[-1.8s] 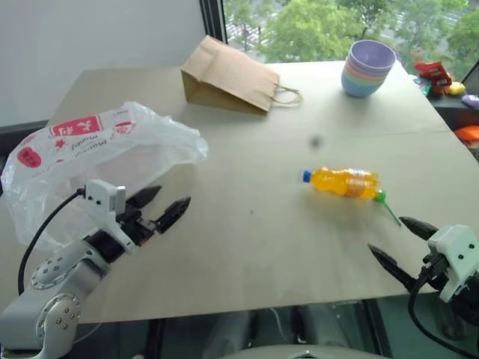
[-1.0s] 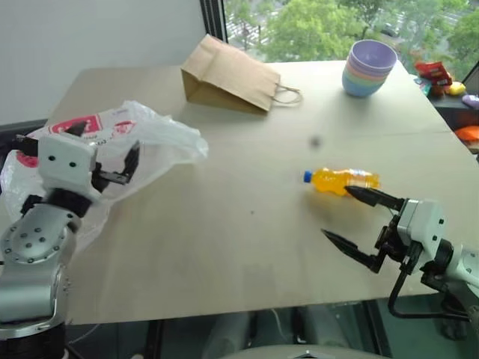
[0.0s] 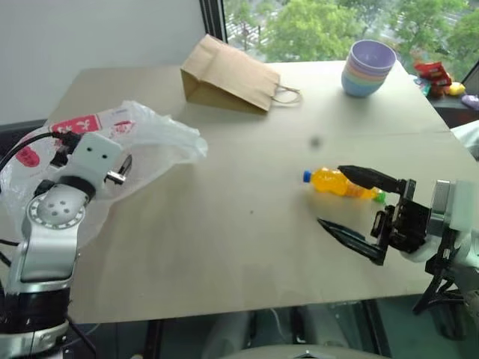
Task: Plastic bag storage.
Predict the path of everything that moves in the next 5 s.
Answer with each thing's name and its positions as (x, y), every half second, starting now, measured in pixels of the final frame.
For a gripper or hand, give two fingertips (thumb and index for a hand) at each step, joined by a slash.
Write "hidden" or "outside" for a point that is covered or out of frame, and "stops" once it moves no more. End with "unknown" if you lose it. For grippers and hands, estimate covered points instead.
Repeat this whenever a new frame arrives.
white plastic bag with red print: (94, 166) (105, 163) (142, 154) (170, 149) (193, 144) (194, 147) (190, 152) (195, 154) (200, 154) (197, 155) (193, 155)
orange soda bottle: (344, 182) (344, 182) (340, 180) (315, 184) (278, 179) (241, 163) (215, 163) (196, 175) (196, 176) (194, 178) (192, 178)
green lollipop: (388, 206) (388, 206) (384, 205) hidden hidden hidden (369, 194) hidden (382, 200) (335, 181) (264, 146)
pink snack packet: hidden (461, 73) (451, 95) (434, 87) (421, 81) hidden hidden hidden hidden hidden hidden
left gripper: (94, 142)/(131, 155) (129, 123)/(137, 125) (165, 102)/(170, 105) (184, 89)/(189, 92) (210, 83)/(213, 87) (226, 95)/(230, 98) (223, 105)/(227, 108) (216, 103)/(219, 107) (221, 102)/(224, 106) (218, 101)/(221, 104) (213, 100)/(216, 103)
right gripper: (317, 218)/(338, 167) (321, 212)/(342, 172) (341, 190)/(355, 161) (319, 206)/(334, 174) (279, 207)/(299, 175) (235, 187)/(256, 155) (232, 172)/(251, 146) (284, 175)/(305, 152) (352, 192)/(365, 178) (327, 182)/(334, 177) (255, 147)/(261, 140)
human hand: outside outside (462, 79)/(457, 75) (448, 83)/(443, 84) (437, 82)/(433, 87) (450, 99)/(446, 105) (470, 121)/(467, 126) (476, 122)/(474, 128) outside (471, 121)/(470, 128) (471, 120)/(469, 127)

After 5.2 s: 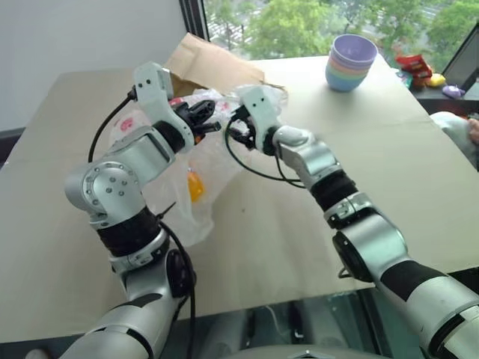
white plastic bag with red print: (192, 155) (190, 156) (188, 158) (186, 158) (188, 155) (189, 148) (187, 152) (186, 148) (203, 145) (224, 145) (238, 163)
orange soda bottle: (193, 178) (191, 178) (191, 181) (188, 182) (190, 180) (190, 177) (189, 178) (187, 178) (197, 169) (216, 161) (228, 163)
green lollipop: (237, 131) (231, 139) (231, 138) (230, 138) (233, 138) (232, 138) (232, 138) (231, 138) hidden hidden hidden
left gripper: (212, 101)/(216, 104) (213, 102)/(217, 105) (213, 114)/(218, 116) (199, 149)/(208, 152) (177, 212)/(193, 220) (206, 204)/(221, 214) (204, 217)/(209, 218) (217, 184)/(222, 184) (182, 154)/(186, 154) (175, 140)/(179, 142) (176, 161)/(181, 162)
right gripper: (229, 132)/(234, 123) (254, 159)/(275, 130) (274, 121)/(279, 115) (275, 120)/(279, 116) (273, 125)/(277, 121) (275, 126)/(278, 121) (275, 126)/(278, 121) (276, 125)/(280, 120) (297, 130)/(300, 127) (324, 147)/(327, 145) (336, 186)/(341, 182)
human hand: (471, 120)/(469, 126) (462, 119)/(459, 126) (466, 118)/(462, 126) outside outside (477, 124)/(475, 129) (478, 125)/(476, 130) (477, 122)/(475, 128) (476, 117)/(473, 125) (474, 109)/(470, 120) (476, 109)/(471, 123)

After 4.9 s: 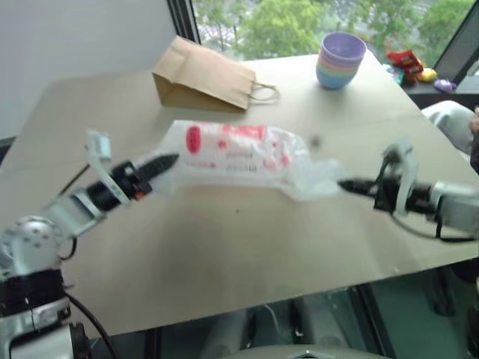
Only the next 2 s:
white plastic bag with red print: (239, 159) (236, 178) (228, 205) (222, 213) (220, 214)
orange soda bottle: (228, 162) (228, 165) (227, 171) stops
left gripper: (175, 154)/(179, 155) (178, 190)/(189, 192) (143, 199)/(169, 210) (121, 221)/(150, 241) (83, 212)/(114, 221)
right gripper: (337, 183)/(340, 181) (333, 197)/(344, 187) (357, 227)/(373, 204) (361, 242)/(377, 216) (362, 248)/(376, 219)

